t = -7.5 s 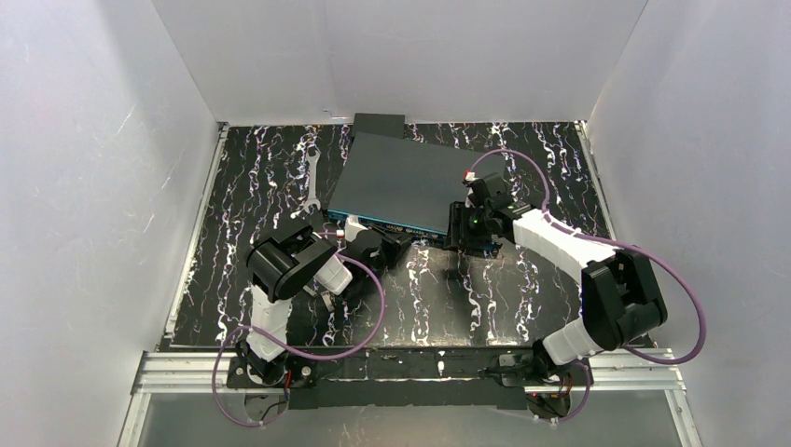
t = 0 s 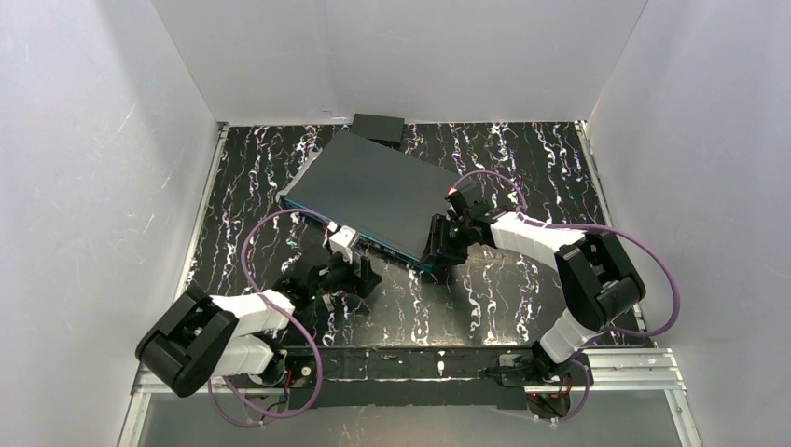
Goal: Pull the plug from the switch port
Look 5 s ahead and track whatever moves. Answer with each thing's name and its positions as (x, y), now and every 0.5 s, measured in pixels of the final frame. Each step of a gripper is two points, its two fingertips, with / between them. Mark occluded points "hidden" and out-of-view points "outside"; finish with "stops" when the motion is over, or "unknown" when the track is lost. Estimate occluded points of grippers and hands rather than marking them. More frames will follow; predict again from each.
left gripper: (376, 275)/(368, 291) (377, 272)/(370, 287) (379, 268)/(371, 283) (380, 265)/(373, 279) (381, 262)/(374, 275) (379, 257)/(373, 269) (376, 251)/(371, 262) (373, 245)/(368, 256) (367, 242)/(364, 254) (352, 237)/(351, 250) (335, 231)/(331, 242)

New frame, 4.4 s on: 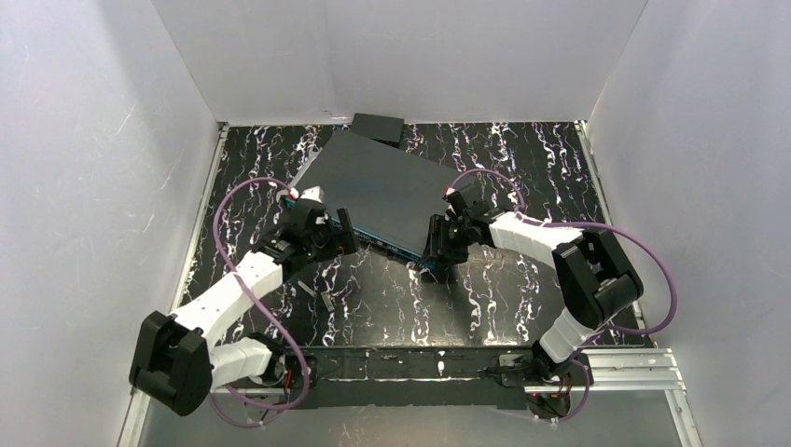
left gripper: (355, 238)/(353, 251) (337, 232)/(334, 243) (321, 226)/(316, 237) (329, 222)/(322, 233) (336, 219)/(327, 229) (341, 224)/(333, 233) (345, 228)/(339, 237) (349, 228)/(342, 237) stops
right gripper: (425, 259)/(438, 265) (426, 260)/(438, 266) (428, 261)/(439, 267) (429, 262)/(441, 268) (431, 263)/(442, 269) (433, 262)/(444, 267) (433, 259)/(444, 264) (437, 252)/(447, 257) (441, 245)/(451, 249) stops

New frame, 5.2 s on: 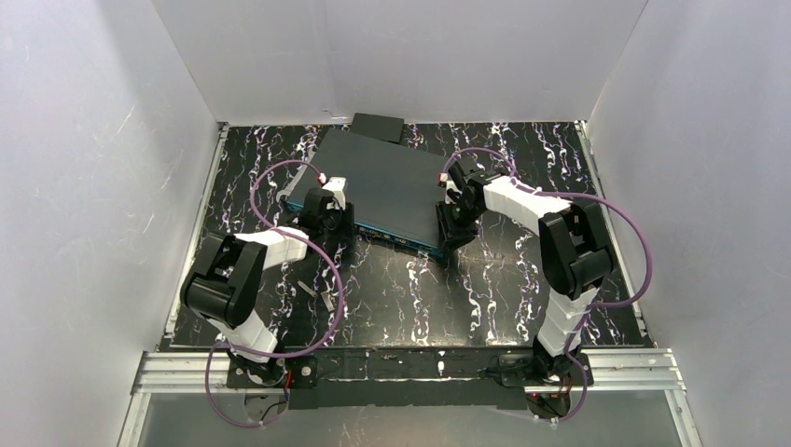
right gripper: (442, 245)/(452, 249) (445, 241)/(455, 245) (445, 241)/(455, 245) (445, 241)/(455, 245) (445, 241)/(455, 245) (445, 241)/(455, 245) (445, 241)/(455, 245) (445, 241)/(455, 245) (445, 241)/(455, 245) (451, 232)/(461, 236) (460, 217)/(471, 222)

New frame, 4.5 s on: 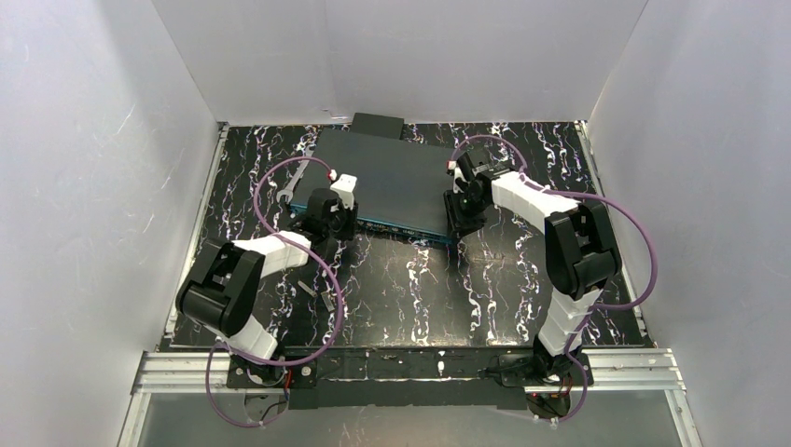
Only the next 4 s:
right gripper: (451, 232)/(461, 236) (460, 217)/(471, 222) (463, 211)/(475, 216) (463, 211)/(475, 216) (460, 210)/(471, 214) (428, 197)/(439, 197) (414, 213)/(425, 210) stops

